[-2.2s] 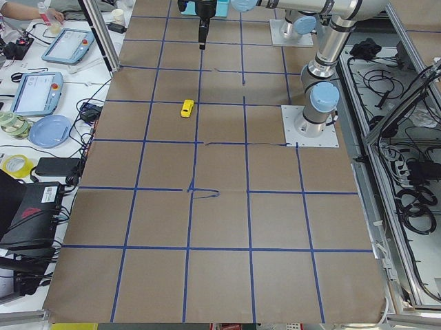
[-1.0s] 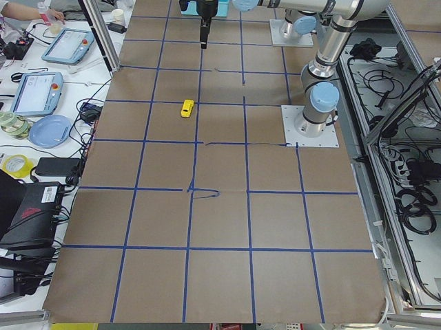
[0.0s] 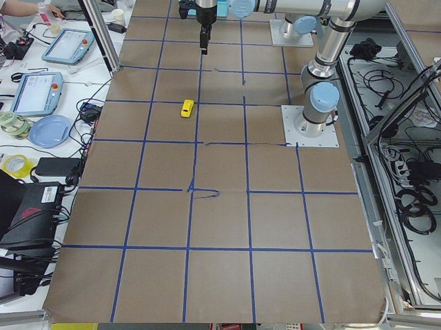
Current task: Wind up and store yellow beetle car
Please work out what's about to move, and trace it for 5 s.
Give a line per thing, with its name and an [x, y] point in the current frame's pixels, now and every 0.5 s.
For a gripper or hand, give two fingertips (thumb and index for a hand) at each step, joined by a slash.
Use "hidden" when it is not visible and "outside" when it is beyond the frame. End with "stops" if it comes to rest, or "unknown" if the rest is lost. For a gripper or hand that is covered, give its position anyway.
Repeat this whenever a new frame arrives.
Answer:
human hand: [57, 17]/[65, 18] [51, 18]/[57, 19] [44, 18]/[49, 21] [46, 18]/[51, 21] [50, 17]/[55, 20] [52, 15]/[56, 17] [53, 15]/[58, 18] [47, 13]/[53, 12] [39, 9]/[45, 5] [36, 9]/[42, 4] [41, 12]/[47, 8]
robot's left gripper: [205, 55]/[207, 41] [204, 55]/[207, 42] [203, 55]/[206, 42] [202, 55]/[206, 42] [195, 63]/[202, 49] [184, 79]/[198, 69] [178, 90]/[196, 86] [176, 99]/[194, 99] [180, 103]/[197, 104] [178, 104]/[192, 107] [181, 106]/[194, 108]

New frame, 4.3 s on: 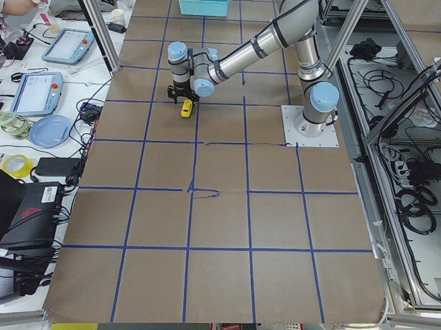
yellow toy beetle car: [187, 108] [187, 108] [187, 109] [186, 114] [186, 122] hidden hidden [185, 60] hidden hidden hidden
human hand: [34, 8]/[41, 3] [39, 11]/[45, 6] [43, 14]/[50, 10] [45, 16]/[52, 12] [45, 16]/[52, 13] [45, 16]/[52, 13] [45, 16]/[52, 13] [45, 16]/[52, 13] [44, 15]/[49, 12] [41, 15]/[44, 10] [37, 14]/[39, 8]
robot's left gripper: [177, 104]/[193, 106] [180, 105]/[193, 107] [183, 107]/[194, 109] [183, 112]/[191, 113] [183, 123]/[191, 123] [184, 133]/[193, 133] [179, 134]/[196, 132] [178, 127]/[196, 125] [181, 109]/[199, 105] [185, 85]/[201, 77] [192, 67]/[206, 57]

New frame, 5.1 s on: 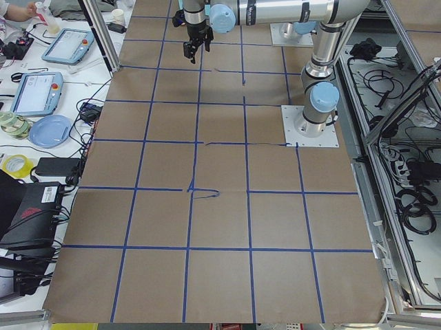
robot's left gripper: [194, 64]/[207, 52] [204, 53]/[208, 39] stops
robot's right gripper: outside outside [200, 0]/outside [192, 11]/[179, 9] [190, 16]/[177, 15] [189, 18]/[178, 18] [185, 17]/[179, 17] [185, 6]/[178, 6] outside outside [209, 1]/[202, 1]

